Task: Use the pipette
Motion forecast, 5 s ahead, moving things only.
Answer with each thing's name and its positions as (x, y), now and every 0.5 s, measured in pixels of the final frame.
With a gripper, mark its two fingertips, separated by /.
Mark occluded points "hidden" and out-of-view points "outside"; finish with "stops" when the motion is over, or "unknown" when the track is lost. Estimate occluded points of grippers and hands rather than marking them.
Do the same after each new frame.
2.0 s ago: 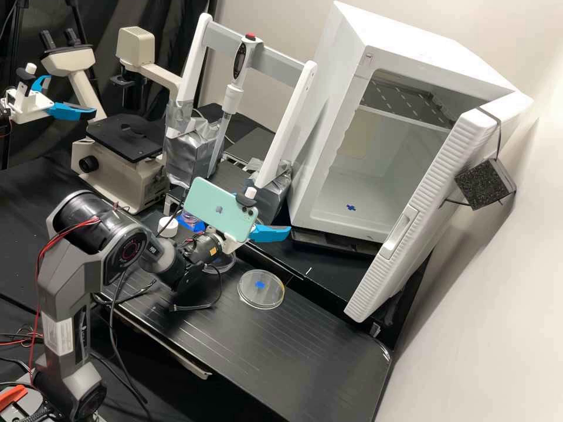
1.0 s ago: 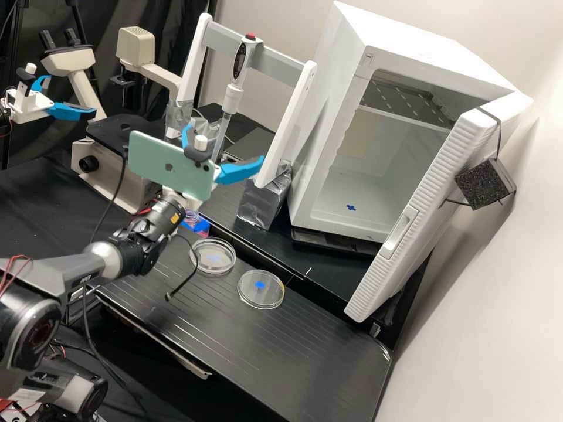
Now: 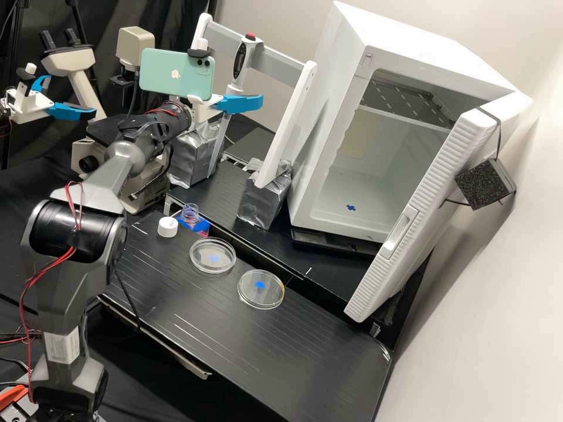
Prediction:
white pipette with red button: (233, 96) (233, 96) (233, 96) (233, 96) (233, 96) (234, 97) (235, 97) (236, 84) (245, 68) (224, 111) (224, 123)
robot's right gripper: (258, 98)/(201, 84) (251, 96)/(236, 91) (251, 94)/(236, 89) (250, 97)/(235, 91) (250, 97)/(234, 91) (248, 96)/(232, 91) (248, 96)/(232, 91) (245, 88)/(229, 82) (259, 70)/(242, 63) (237, 112)/(220, 104) (239, 121)/(222, 113)

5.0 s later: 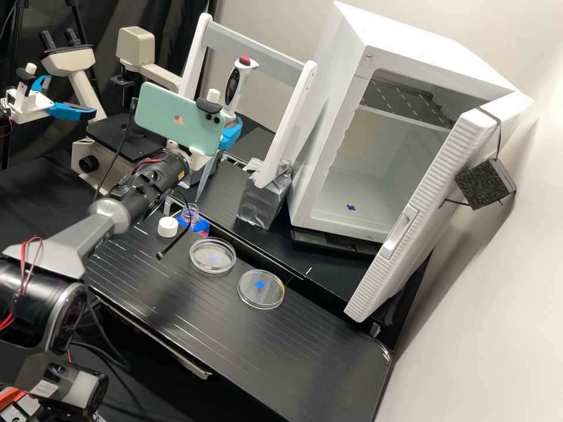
white pipette with red button: (224, 123) (218, 131) (215, 140) (210, 152) (202, 162) (203, 166) (207, 148) (220, 158) (234, 169) (243, 177) (238, 176)
robot's right gripper: (239, 121)/(222, 113) (232, 126)/(215, 118) (227, 141)/(211, 133) (224, 152)/(208, 143) (214, 163)/(199, 156) (215, 168)/(200, 160) (220, 146)/(204, 138) (225, 131)/(208, 120) (257, 164)/(240, 151) (260, 174)/(241, 161) (245, 165)/(226, 154)

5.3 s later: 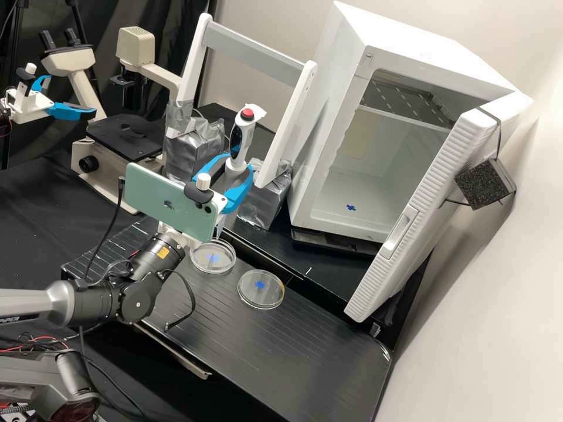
white pipette with red button: (234, 175) (234, 173) (235, 171) (236, 162) (243, 115) (236, 76) (223, 75) (229, 86) (234, 95) stops
robot's right gripper: (251, 174)/(232, 164) (267, 180)/(249, 168) (252, 173)/(234, 164) (253, 170)/(234, 161) (256, 108)/(236, 100) (252, 69)/(233, 63) (234, 65)/(215, 62) (249, 91)/(232, 85) (247, 93)/(231, 87) (268, 102)/(208, 83) (270, 117)/(210, 91)

